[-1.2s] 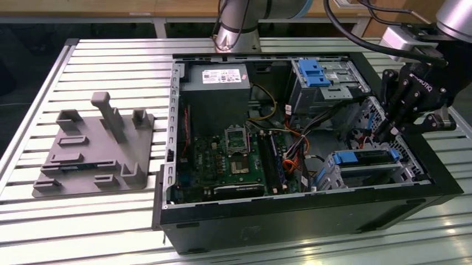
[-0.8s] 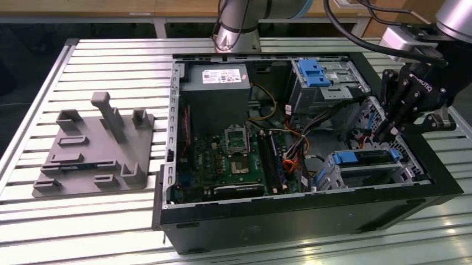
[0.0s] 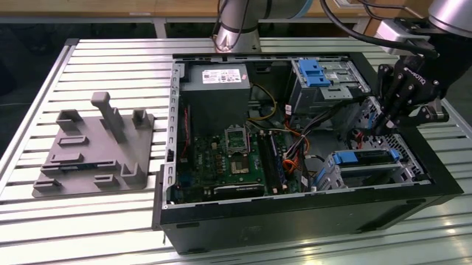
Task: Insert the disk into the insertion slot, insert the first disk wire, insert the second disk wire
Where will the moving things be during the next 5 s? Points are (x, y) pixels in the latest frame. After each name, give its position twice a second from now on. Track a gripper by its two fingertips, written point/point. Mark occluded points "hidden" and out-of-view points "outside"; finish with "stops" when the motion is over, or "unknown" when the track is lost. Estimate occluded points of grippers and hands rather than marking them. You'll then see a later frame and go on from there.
gripper: (377, 132)/(379, 135) (377, 132)/(379, 134) (377, 133)/(379, 136) (379, 137)/(381, 140) (381, 140)/(383, 143) (381, 140)/(383, 143) (380, 142)/(382, 145) (380, 143)/(382, 146) (380, 145)/(382, 148) stops

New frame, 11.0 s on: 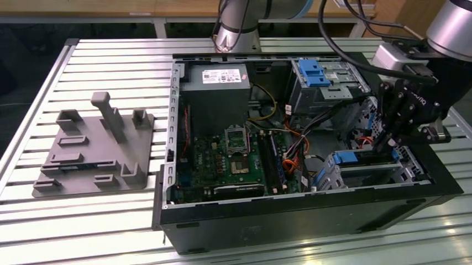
gripper: (379, 149)/(381, 152) (378, 149)/(380, 152) (378, 150)/(380, 153) (377, 151)/(379, 154) (375, 150)/(379, 156) (380, 142)/(386, 151) (387, 133)/(394, 143) stops

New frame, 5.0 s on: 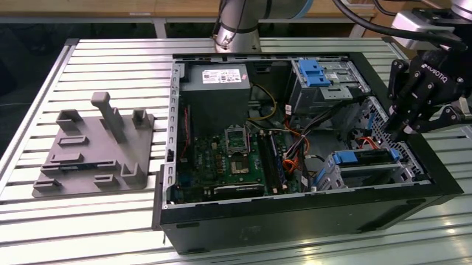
gripper: (389, 131)/(396, 141) (389, 131)/(396, 141) (385, 125)/(392, 134) (380, 118)/(387, 126) (381, 120)/(388, 127) (379, 121)/(387, 128) (369, 121)/(376, 128) (363, 122)/(371, 129) stops

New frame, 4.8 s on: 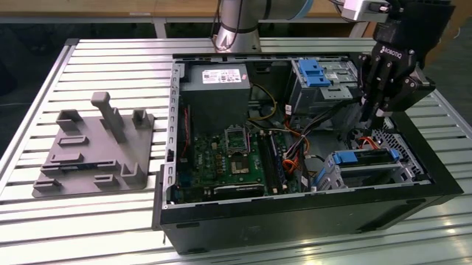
gripper: (364, 123)/(371, 129) (364, 124)/(371, 131) (364, 126)/(371, 133) (363, 128)/(370, 134) (362, 129)/(369, 136) (362, 130)/(369, 136) (362, 130)/(369, 137) (361, 131)/(369, 137) (363, 133)/(366, 136) stops

